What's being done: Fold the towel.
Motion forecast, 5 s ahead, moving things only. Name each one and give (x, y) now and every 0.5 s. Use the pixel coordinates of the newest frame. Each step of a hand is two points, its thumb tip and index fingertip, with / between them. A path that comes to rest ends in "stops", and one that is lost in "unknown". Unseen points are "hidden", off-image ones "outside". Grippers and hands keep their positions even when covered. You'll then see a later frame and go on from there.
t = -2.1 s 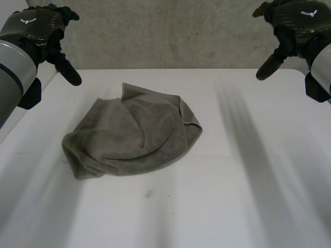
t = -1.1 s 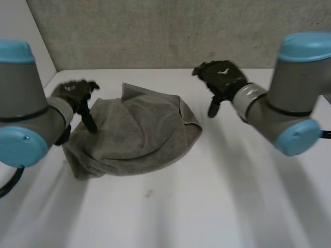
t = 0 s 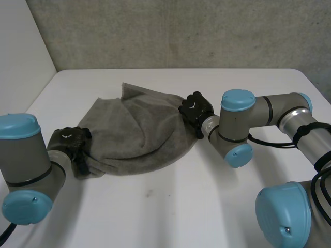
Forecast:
grey-brown towel: (133, 131) (134, 131) (134, 131) (135, 130) (136, 130) (136, 130) (136, 130) (136, 130) (136, 130) (136, 130) (139, 128)
right robot hand: (200, 137)/(180, 110) (197, 118)/(178, 97) (194, 126)/(177, 107) (202, 123)/(184, 103) (208, 119)/(192, 99) (208, 127)/(192, 107) (206, 130)/(190, 111) (205, 130)/(188, 111) (206, 123)/(190, 107) (207, 117)/(193, 102) (222, 129)/(206, 109)

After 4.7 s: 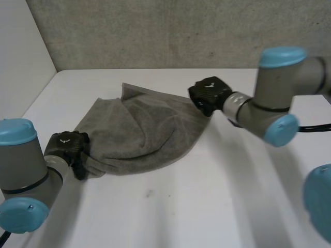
grey-brown towel: (137, 130) (141, 127) (139, 123) (114, 110) (107, 104) (97, 93) (86, 103) (91, 104) (85, 89) (92, 89) (104, 93)
left robot hand: (82, 178)/(88, 143) (90, 164)/(95, 138) (93, 138)/(97, 119) (78, 77)/(85, 57) (77, 67)/(83, 47) (76, 43)/(82, 20) (79, 40)/(86, 14) (79, 44)/(85, 19) (58, 19)/(66, 4) (58, 26)/(64, 7) (64, 41)/(68, 16)
right robot hand: (207, 114)/(193, 101) (232, 139)/(214, 114) (244, 156)/(224, 120) (207, 144)/(191, 102) (169, 151)/(161, 110) (133, 160)/(137, 115) (106, 173)/(112, 145) (137, 138)/(135, 125) (157, 171)/(148, 135) (172, 157)/(163, 126) (186, 126)/(180, 110)

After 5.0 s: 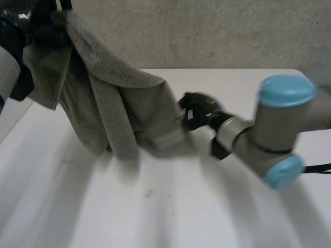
grey-brown towel: (104, 93) (154, 133) (161, 139) (147, 55) (159, 141) (160, 143) (159, 142) (167, 145) (174, 147) stops
left robot hand: (64, 41)/(68, 16) (85, 126)/(92, 109) (97, 111)/(105, 96) (88, 57)/(93, 37) (99, 160)/(108, 145) (93, 154)/(99, 139) (90, 156)/(98, 141) (94, 160)/(101, 145) (95, 167)/(104, 150) (92, 187)/(102, 161) (86, 203)/(98, 171)
right robot hand: (186, 126)/(180, 110) (253, 95)/(239, 78) (231, 93)/(215, 74) (232, 56)/(213, 32) (233, 178)/(214, 157) (243, 173)/(229, 143) (245, 166)/(233, 150) (264, 166)/(251, 149) (280, 167)/(264, 149) (278, 169)/(261, 149) (277, 171)/(258, 150)

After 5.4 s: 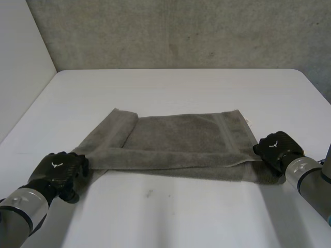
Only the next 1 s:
grey-brown towel: (171, 148) (174, 147) (177, 146)
left robot hand: (74, 199)/(85, 173) (70, 185)/(80, 161) (71, 168)/(80, 145)

